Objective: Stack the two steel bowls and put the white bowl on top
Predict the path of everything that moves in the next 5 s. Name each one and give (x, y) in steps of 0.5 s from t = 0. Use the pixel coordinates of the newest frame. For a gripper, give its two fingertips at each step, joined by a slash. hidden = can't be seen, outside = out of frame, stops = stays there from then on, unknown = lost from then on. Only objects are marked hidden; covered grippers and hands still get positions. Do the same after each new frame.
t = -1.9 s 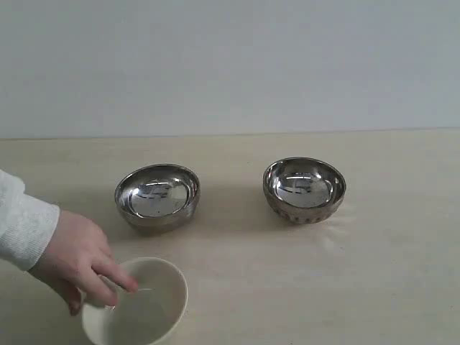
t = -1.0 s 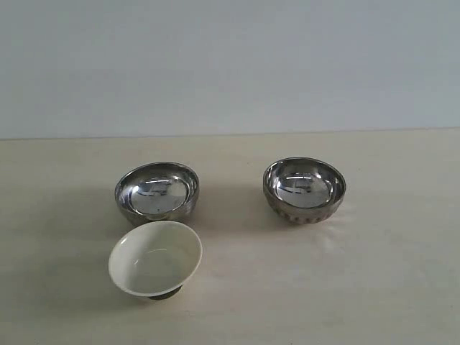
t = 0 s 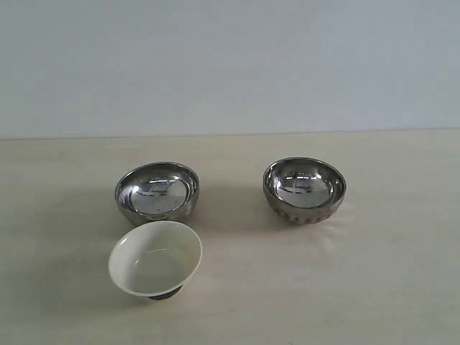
white ceramic bowl: (156, 260) (156, 260) (156, 260) (156, 260) (156, 260) (156, 260) (158, 279) (160, 285) stops
smooth steel bowl: (157, 195) (157, 195) (157, 195) (157, 195) (157, 195) (159, 194) (155, 201) (152, 187) (199, 152) (239, 173) (244, 252)
robot's right gripper: outside outside (299, 87)/(346, 67) (192, 140)/(233, 130) (169, 179)/(206, 173) (169, 200)/(205, 196) (183, 199)/(191, 199) (178, 182)/(179, 182) (207, 115)/(208, 115) (286, 159)/(287, 158) (272, 229)/(273, 229)

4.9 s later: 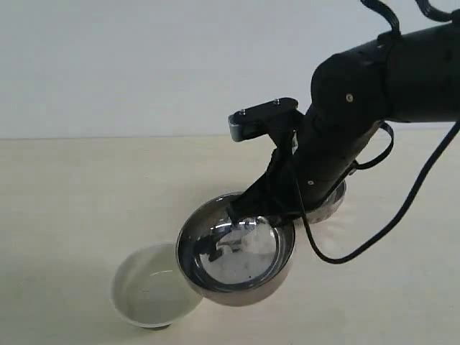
smooth steel bowl: (236, 249) (278, 267) (276, 269) (274, 271) stops
dimpled steel bowl: (304, 190) (304, 190) (304, 190) (304, 190) (304, 190) (304, 190) (304, 190) (304, 190) (298, 191) (293, 196) (292, 207)
robot's right gripper: (271, 219)/(271, 218) (310, 244)/(311, 244) (307, 243)/(308, 243) (307, 250)/(308, 250) (305, 256)/(306, 256) (290, 246)/(319, 238) (313, 171)/(357, 170) (311, 182)/(352, 186) (309, 196)/(341, 199) (325, 198)/(325, 198) (336, 161)/(336, 161)

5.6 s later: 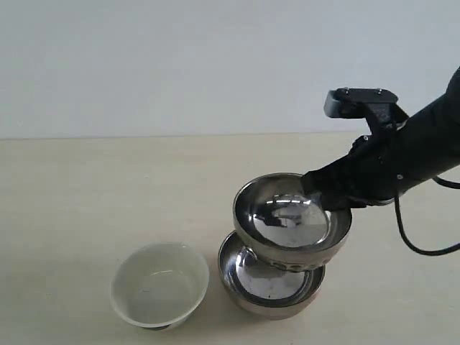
dimpled steel bowl: (292, 222) (285, 235) (277, 248) (272, 259) stops
robot's right gripper: (325, 201)/(325, 201) (306, 223)/(306, 223) (306, 230)/(306, 230) (296, 232)/(305, 230) (287, 226)/(308, 220) (301, 212)/(301, 212) (308, 222)/(308, 222) (291, 194)/(291, 194) (153, 250)/(185, 213) outside/(152, 293) (125, 340)/(137, 315)

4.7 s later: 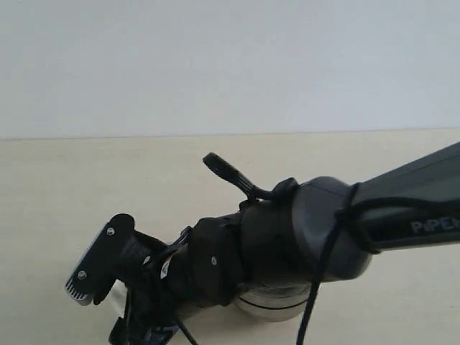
white ceramic bowl: (160, 285) (153, 285) (130, 241) (217, 207) (272, 224) (270, 256) stops
robot's right gripper: (116, 344)/(142, 292) (125, 329)/(126, 327) (61, 290)/(61, 290) (212, 217)/(212, 216) (240, 262)/(240, 261) (243, 285)/(243, 284) (239, 283)/(239, 283) (239, 283)/(240, 283) (228, 291)/(243, 264) (232, 262)/(234, 259) (243, 292)/(243, 292)

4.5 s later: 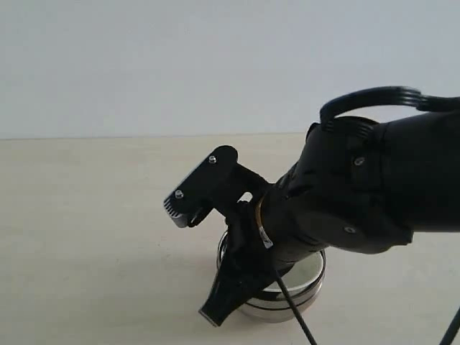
white ceramic bowl: (272, 258) (269, 259) (266, 260) (265, 259) (262, 256) stops
smooth steel bowl: (271, 272) (268, 272) (266, 272) (264, 270) (262, 265) stops
dimpled steel bowl: (271, 262) (268, 262) (265, 263) (264, 261) (262, 258) stops
robot's right gripper: (232, 262)/(234, 259) (243, 292)/(243, 292) (301, 305)/(301, 305) (283, 311)/(283, 311) (288, 242)/(288, 242) (381, 114)/(381, 114) outside outside outside outside outside

